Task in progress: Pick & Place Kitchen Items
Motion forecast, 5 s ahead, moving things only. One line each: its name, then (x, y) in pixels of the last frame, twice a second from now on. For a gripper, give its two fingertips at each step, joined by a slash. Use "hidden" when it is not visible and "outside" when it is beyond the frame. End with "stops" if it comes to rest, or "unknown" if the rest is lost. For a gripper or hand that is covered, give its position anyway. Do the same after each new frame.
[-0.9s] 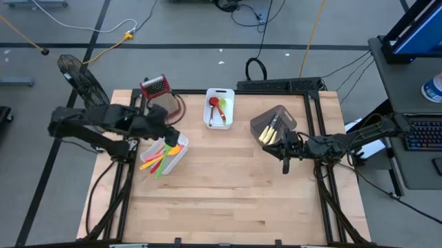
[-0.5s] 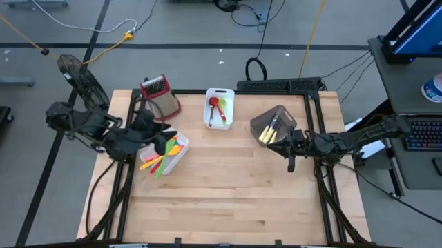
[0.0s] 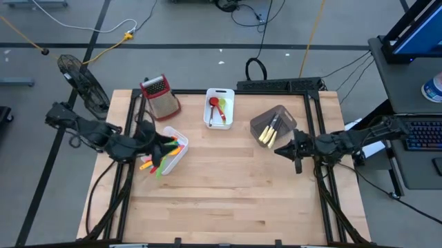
robot's left gripper: (175, 138)/(178, 145) (168, 128)/(169, 135) (166, 128)/(168, 135) (163, 128)/(164, 135) (167, 132)/(168, 138) (172, 135)/(173, 141) (174, 142)/(174, 149) stops
robot's right gripper: (274, 151)/(274, 151) (277, 152)/(277, 152) (277, 151)/(277, 151) (286, 150)/(286, 150) (283, 156)/(283, 156) (280, 159)/(280, 159) (280, 165)/(280, 164) stops

